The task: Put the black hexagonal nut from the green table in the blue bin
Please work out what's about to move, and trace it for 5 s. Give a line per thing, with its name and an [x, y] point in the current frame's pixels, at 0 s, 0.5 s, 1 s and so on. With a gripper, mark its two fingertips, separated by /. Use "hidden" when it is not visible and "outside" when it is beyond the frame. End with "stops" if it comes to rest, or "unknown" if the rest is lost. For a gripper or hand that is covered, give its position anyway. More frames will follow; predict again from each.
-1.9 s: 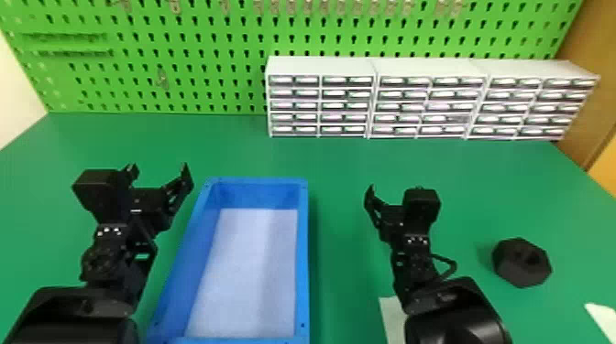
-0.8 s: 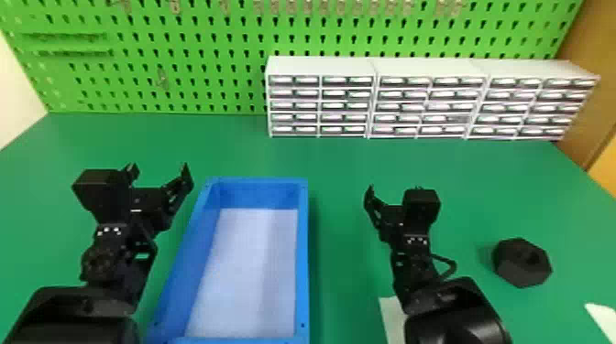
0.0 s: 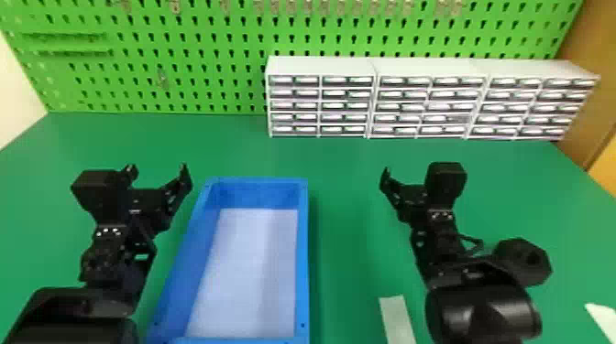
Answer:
robot's right gripper: [389, 168]/[431, 168] [419, 149]/[464, 144] [446, 147]/[490, 139] [468, 163]/[512, 152] [507, 190]/[552, 179] [518, 214]/[561, 204] [520, 236]/[562, 225] [520, 248]/[561, 238] [525, 255]/[566, 245] [522, 255]/[555, 248] [526, 256]/[538, 253]

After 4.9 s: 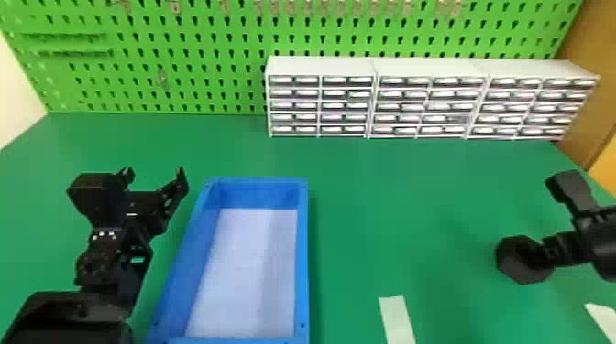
black hexagonal nut: [525, 259] [527, 249] [529, 232] [517, 187] [455, 140] [388, 118] [316, 144] [261, 181] [239, 217] [236, 225] [237, 238]
robot's right gripper: [526, 256]/[540, 253] [524, 255]/[535, 252] [539, 233]/[549, 229] [525, 183]/[535, 179] [462, 133]/[471, 128] [390, 110]/[397, 104] [305, 130]/[311, 124] [263, 172]/[269, 164] [243, 207]/[249, 198] [239, 215]/[245, 207] [238, 221]/[255, 197]

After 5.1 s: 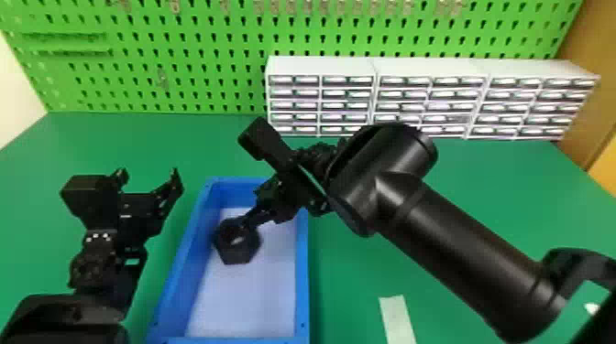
robot's left gripper: [126, 168]/[174, 168] [126, 169]/[174, 168] [126, 169]/[173, 168] [125, 170]/[173, 169] [124, 170]/[172, 168] [124, 170]/[171, 168] [126, 166]/[174, 165] [142, 162]/[187, 162] [154, 164]/[199, 164] [152, 170]/[196, 170] [150, 165]/[195, 166]
robot's right gripper: [238, 221]/[255, 196] [240, 219]/[258, 194] [247, 194]/[268, 172] [278, 145]/[302, 129] [340, 105]/[367, 99] [387, 96]/[418, 95] [405, 115]/[438, 116] [415, 146]/[449, 149] [420, 168]/[455, 170] stops

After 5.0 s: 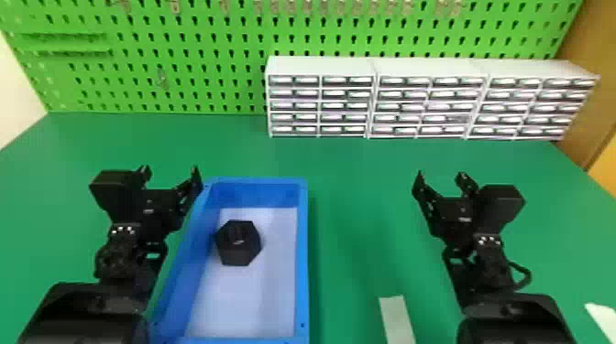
robot's left gripper: [150, 165]/[195, 166] [155, 161]/[199, 162] [153, 162]/[198, 163] [147, 162]/[192, 163] [145, 154]/[191, 155] [137, 155]/[184, 156] [128, 156]/[174, 156] [116, 155]/[164, 155] [125, 155]/[172, 156] [144, 149]/[190, 152] [161, 143]/[206, 147]
robot's right gripper: [423, 171]/[458, 172] [425, 170]/[460, 171] [431, 172]/[466, 174] [434, 176]/[469, 178] [437, 172]/[472, 174] [437, 168]/[473, 170] [429, 163]/[465, 163] [427, 160]/[463, 160] [432, 162]/[469, 162] [440, 167]/[476, 169] [454, 174]/[492, 176]

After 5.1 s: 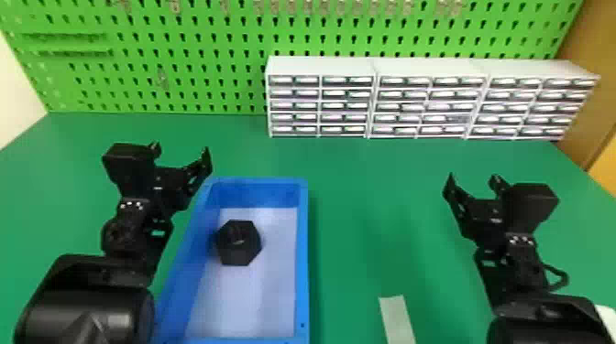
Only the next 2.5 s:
robot's left gripper: [161, 143]/[206, 147] [157, 146]/[202, 149] [156, 148]/[201, 152] [152, 149]/[197, 152] [151, 150]/[197, 154] [149, 154]/[194, 157]
robot's right gripper: [454, 173]/[491, 175] [450, 171]/[487, 173] [446, 172]/[483, 173] [442, 172]/[478, 174] [434, 175]/[470, 176] [430, 177]/[466, 177]

